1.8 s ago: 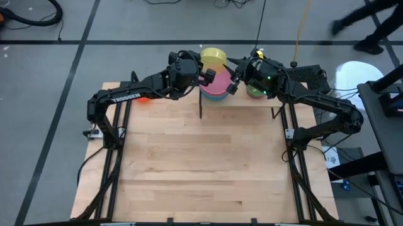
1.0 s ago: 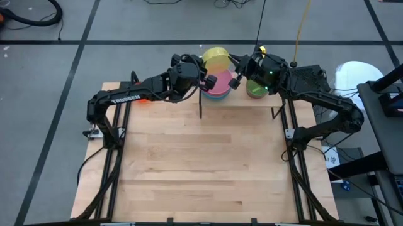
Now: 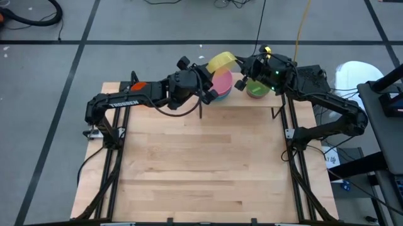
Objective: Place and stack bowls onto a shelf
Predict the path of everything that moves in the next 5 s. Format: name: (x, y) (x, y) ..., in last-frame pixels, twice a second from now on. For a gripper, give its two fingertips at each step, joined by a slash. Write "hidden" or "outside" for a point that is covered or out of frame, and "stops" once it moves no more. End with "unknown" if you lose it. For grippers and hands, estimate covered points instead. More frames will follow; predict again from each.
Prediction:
yellow bowl: (221, 63) (235, 68) (248, 73) (259, 78) (259, 81) (259, 85) (259, 87) stops
robot's left gripper: (210, 66)/(216, 73) (209, 73)/(213, 81) (208, 73)/(213, 81) (208, 72)/(213, 81) (208, 73)/(213, 81) (208, 74)/(213, 82) (208, 74)/(213, 82) (208, 74)/(213, 82) (208, 74)/(213, 82) (190, 71)/(195, 78) (154, 76)/(161, 78)
robot's right gripper: (234, 59)/(234, 59) (234, 60)/(234, 60) (251, 61)/(251, 61) (270, 71)/(270, 71) (268, 73)/(268, 73) (266, 78)/(266, 78) (267, 78)/(267, 78) (263, 75)/(266, 71) (259, 72)/(263, 66) stops

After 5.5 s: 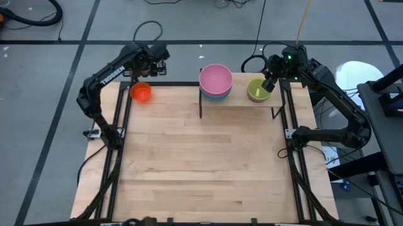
orange bowl: (141, 92) (141, 92) (141, 92) (141, 92) (141, 93) (143, 102) (164, 126) (204, 122) (210, 103) (217, 84) (221, 81)
robot's left gripper: (142, 74)/(150, 74) (140, 89)/(147, 89) (145, 92)/(152, 91) (145, 93)/(152, 93) (145, 98)/(150, 98) (153, 104)/(154, 105) (173, 129)/(173, 129) (210, 126)/(210, 126) (224, 106)/(224, 106) (223, 85)/(223, 85) (223, 82)/(223, 82)
robot's right gripper: (261, 71)/(264, 65) (261, 71)/(264, 65) (261, 71)/(264, 65) (261, 70)/(264, 65) (260, 67)/(264, 62) (260, 66)/(263, 61) (260, 67)/(263, 61) (254, 73)/(256, 68) (251, 81)/(253, 75) (255, 82)/(256, 76) (258, 80)/(260, 74)

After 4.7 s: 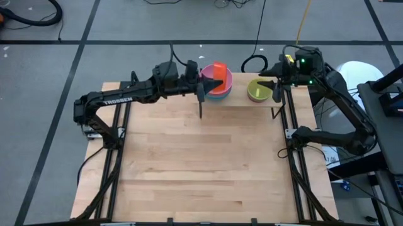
orange bowl: (219, 77) (222, 83) (222, 116) (222, 124) (220, 127) (220, 131) (220, 131) (219, 117) (219, 103) (234, 92) (249, 83)
robot's left gripper: (223, 82)/(223, 82) (223, 94)/(223, 94) (217, 127)/(217, 127) (214, 136)/(214, 136) (213, 138)/(213, 138) (213, 137)/(213, 137) (212, 136)/(212, 136) (217, 121)/(215, 125) (209, 108)/(208, 112) (207, 96)/(206, 100) (206, 93)/(206, 97)
robot's right gripper: (257, 82)/(259, 75) (257, 81)/(258, 74) (253, 88)/(250, 82) (239, 104)/(234, 98) (232, 118)/(227, 114) (233, 126)/(227, 123) (232, 127)/(231, 127) (229, 126)/(229, 126) (225, 112)/(225, 112) (249, 88)/(249, 88) (259, 83)/(259, 83)

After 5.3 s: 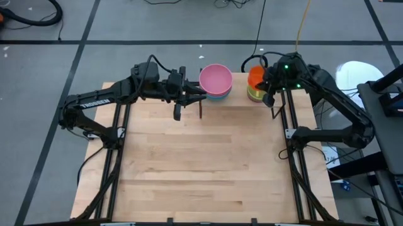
robot's left gripper: (206, 93)/(206, 97) (206, 93)/(206, 97) (206, 94)/(206, 98) (206, 94)/(206, 98) (206, 90)/(206, 94) (192, 83)/(192, 87) (157, 86)/(157, 86) (131, 93)/(131, 93) (111, 99)/(111, 100) (100, 107)/(100, 108) (109, 112)/(109, 112)
robot's right gripper: (256, 86)/(256, 86) (254, 86)/(254, 86) (253, 90)/(253, 90) (251, 92)/(251, 92) (251, 91)/(252, 87) (262, 85)/(264, 79) (276, 86)/(279, 79) (289, 90)/(292, 83) (292, 100)/(295, 93) (294, 102)/(297, 96) (295, 101)/(297, 97)

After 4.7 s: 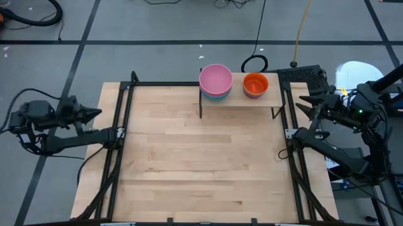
robot's left gripper: (104, 110)/(104, 111) (116, 113)/(116, 113) (141, 115)/(141, 115) (152, 118)/(152, 118) (156, 120)/(156, 120) (158, 128)/(158, 128) (157, 136)/(157, 137) (159, 140)/(159, 141) stops
robot's right gripper: (294, 102)/(297, 96) (295, 100)/(296, 98) (280, 102)/(280, 102) (265, 107)/(265, 107) (258, 111)/(258, 111) (254, 121)/(254, 121) (254, 130)/(254, 130) (254, 134)/(254, 134) (254, 134)/(254, 134) (258, 134)/(258, 134) (263, 135)/(263, 135)

